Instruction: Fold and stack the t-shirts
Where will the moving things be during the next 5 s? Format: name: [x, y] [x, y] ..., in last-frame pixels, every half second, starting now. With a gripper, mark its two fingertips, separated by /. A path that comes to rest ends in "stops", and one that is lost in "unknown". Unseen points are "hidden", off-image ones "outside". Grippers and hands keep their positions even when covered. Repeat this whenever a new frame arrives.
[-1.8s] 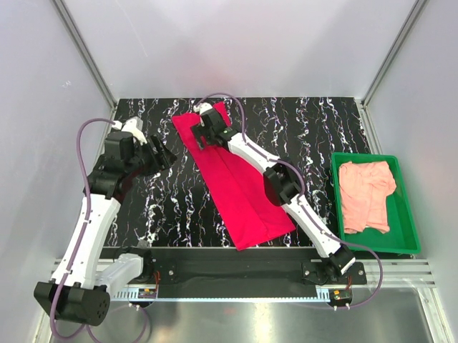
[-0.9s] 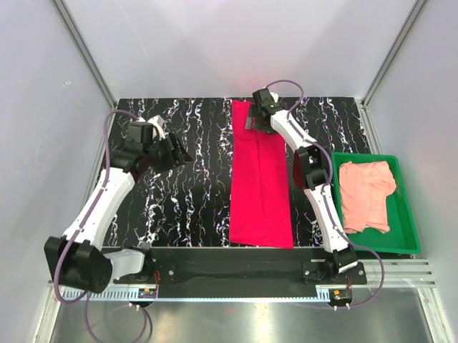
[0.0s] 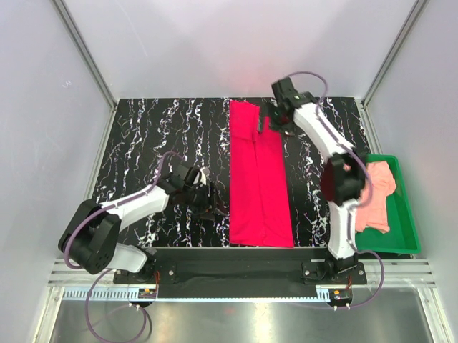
red t-shirt: [259, 177] [259, 177] [259, 177] [259, 177] [258, 177] [258, 177] [258, 177] [255, 179] [253, 179] [253, 158] [253, 153]
robot's left gripper: [216, 218]/[227, 214] [219, 233]/[229, 228] [225, 238]/[234, 234] [229, 240]/[236, 237] [231, 240]/[232, 240] [229, 241]/[229, 241] [229, 241]/[229, 241] [225, 242]/[225, 242] [223, 239]/[223, 239] [227, 181]/[228, 181] [230, 162]/[230, 162]
robot's right gripper: [259, 134]/[282, 137] [281, 207]/[295, 212] [284, 225]/[298, 232] [286, 230]/[299, 238] [287, 236]/[300, 244] [284, 240]/[296, 247] [283, 239]/[290, 243] [284, 240]/[284, 240] [281, 235]/[281, 235] [278, 186]/[278, 186] [280, 158]/[280, 158]

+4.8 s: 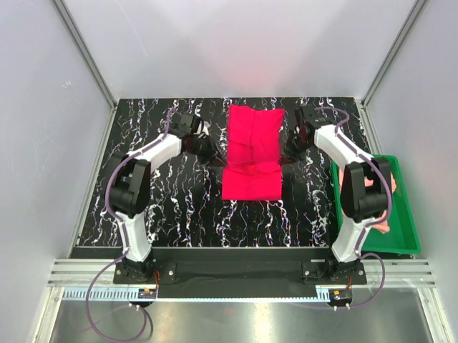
red t-shirt: [253, 154] [254, 152] [254, 150] [255, 149] [255, 149] [255, 149] [255, 149] [255, 149] [254, 153] [252, 169] [251, 177]
robot's left gripper: [228, 165]/[228, 165] [231, 155]/[231, 155] [231, 150]/[231, 150] [225, 147]/[231, 142] [232, 149]/[235, 147] [246, 161]/[248, 160] [245, 148]/[248, 147] [239, 181]/[240, 181] [232, 191]/[232, 191] [221, 227]/[222, 227] [216, 220]/[226, 218]
robot's right gripper: [279, 163]/[279, 163] [279, 153]/[279, 153] [279, 149]/[279, 149] [277, 141]/[283, 145] [265, 158]/[273, 161] [259, 153]/[266, 155] [264, 130]/[273, 132] [257, 167]/[258, 168] [258, 190]/[259, 190] [258, 222]/[259, 222] [268, 213]/[281, 221]

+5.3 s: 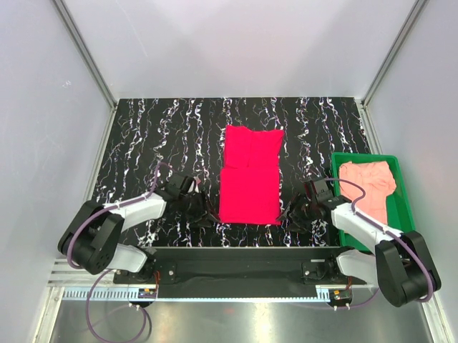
red t-shirt: [251, 177] [251, 177] [251, 177] [250, 180] [247, 188] [248, 190] [250, 175] [250, 166] [250, 154] [249, 150] [249, 166]
robot's left gripper: [212, 225]/[220, 220] [215, 224]/[222, 218] [217, 222]/[223, 218] [220, 220]/[220, 220] [219, 232]/[219, 232] [220, 223]/[220, 223] [223, 170]/[223, 170] [226, 146]/[226, 146] [224, 132]/[224, 132] [223, 139]/[223, 139] [222, 186]/[222, 186]
robot's right gripper: [277, 219]/[286, 228] [276, 217]/[283, 224] [273, 216]/[280, 223] [277, 221]/[277, 221] [276, 233]/[276, 233] [273, 228]/[273, 228] [275, 181]/[275, 181] [278, 152]/[278, 152] [275, 134]/[275, 134] [275, 144]/[275, 144] [277, 184]/[277, 184]

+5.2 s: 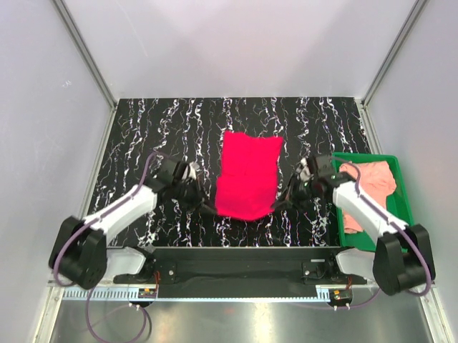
red t-shirt: [248, 177] [243, 199] [243, 205] [243, 195] [243, 189] [243, 185] [245, 182] [247, 179] [249, 176] [253, 174] [253, 175]
robot's left gripper: [217, 211]/[217, 211] [204, 243]/[204, 243] [204, 238]/[204, 238] [208, 203]/[208, 203] [215, 178]/[215, 178] [221, 159]/[221, 159] [225, 153]/[225, 153] [226, 143]/[226, 143] [229, 141]/[229, 141] [215, 134]/[222, 131] [223, 174]/[233, 174]
robot's right gripper: [272, 208]/[272, 208] [270, 245]/[270, 245] [267, 248]/[267, 248] [267, 213]/[267, 213] [269, 193]/[269, 193] [272, 178]/[272, 178] [275, 166]/[275, 166] [274, 160]/[274, 160] [276, 158]/[276, 158] [285, 156]/[288, 160] [285, 160]/[294, 171]

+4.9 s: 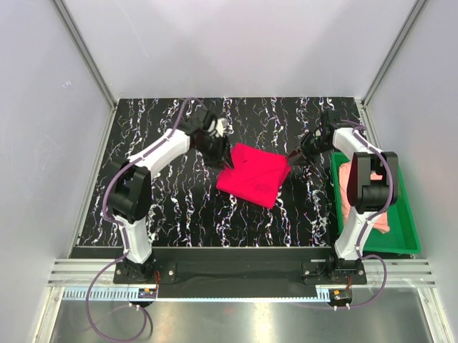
red t-shirt: [253, 175] [253, 175] [251, 174] [248, 173] [245, 172] [245, 172] [245, 172] [245, 172] [235, 173] [193, 180] [144, 197]
robot's left gripper: [224, 168]/[233, 167] [217, 172]/[227, 172] [211, 169]/[221, 168] [204, 166]/[213, 164] [204, 157]/[212, 150] [210, 159]/[220, 153] [214, 159]/[224, 154] [217, 159]/[224, 156] [212, 162]/[212, 162] [168, 183]/[168, 183] [111, 218]/[111, 218]
robot's right gripper: [286, 158]/[291, 164] [284, 166]/[294, 176] [276, 163]/[287, 172] [272, 161]/[272, 162] [267, 154]/[268, 155] [269, 152]/[279, 159] [277, 151]/[290, 158] [267, 154]/[278, 161] [275, 152]/[288, 158] [267, 159]/[280, 164] [252, 167]/[266, 171]

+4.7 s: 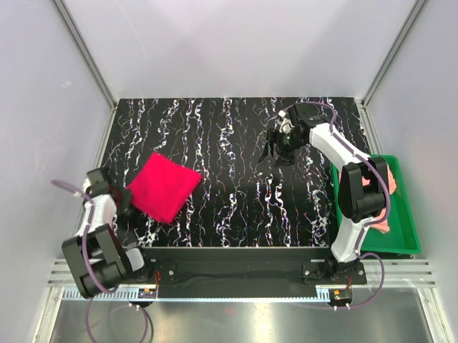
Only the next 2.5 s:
red t-shirt: [164, 187] [126, 206] [120, 213] stops
robot's left gripper: [132, 201]/[132, 201] [104, 235]/[104, 235] [94, 239]/[94, 239] [88, 238]/[93, 214] [181, 157]/[203, 145] [213, 194]/[226, 196]
robot's right gripper: [259, 163]/[272, 167] [247, 170]/[260, 174] [246, 172]/[259, 176] [246, 173]/[259, 176] [249, 182]/[264, 186] [260, 210]/[274, 219]

